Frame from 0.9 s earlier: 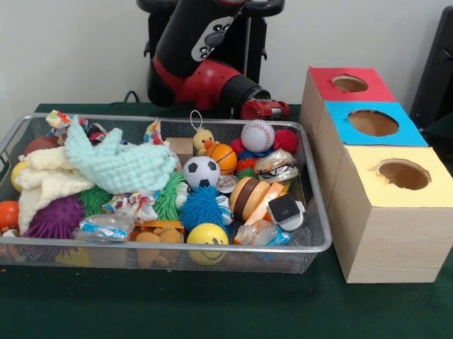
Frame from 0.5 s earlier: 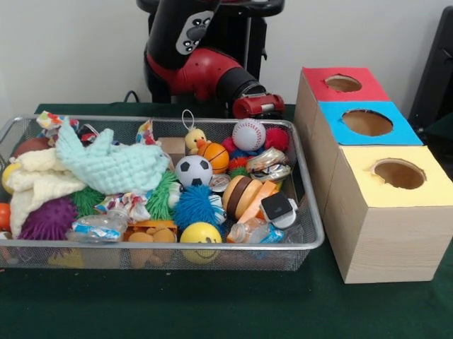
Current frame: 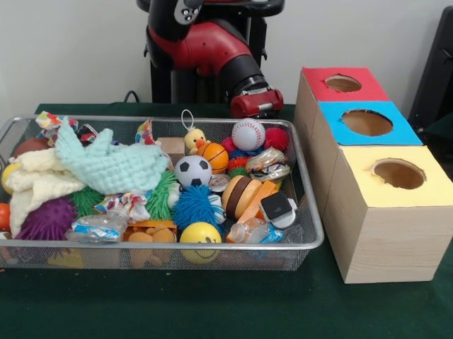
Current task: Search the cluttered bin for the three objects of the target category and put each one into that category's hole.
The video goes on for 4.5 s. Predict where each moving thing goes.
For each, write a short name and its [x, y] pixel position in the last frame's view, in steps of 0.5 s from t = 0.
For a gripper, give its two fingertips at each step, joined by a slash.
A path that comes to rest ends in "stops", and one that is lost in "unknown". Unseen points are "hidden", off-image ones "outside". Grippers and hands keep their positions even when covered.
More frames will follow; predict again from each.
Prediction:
gripper: [281, 142]/[281, 142] [236, 121]/[236, 121] [213, 69]/[213, 69] [220, 40]/[220, 40] [230, 47]/[230, 47] [233, 63]/[233, 63] [238, 82]/[238, 82] [245, 108]/[245, 108] [261, 126]/[261, 126] [277, 112]/[277, 112]

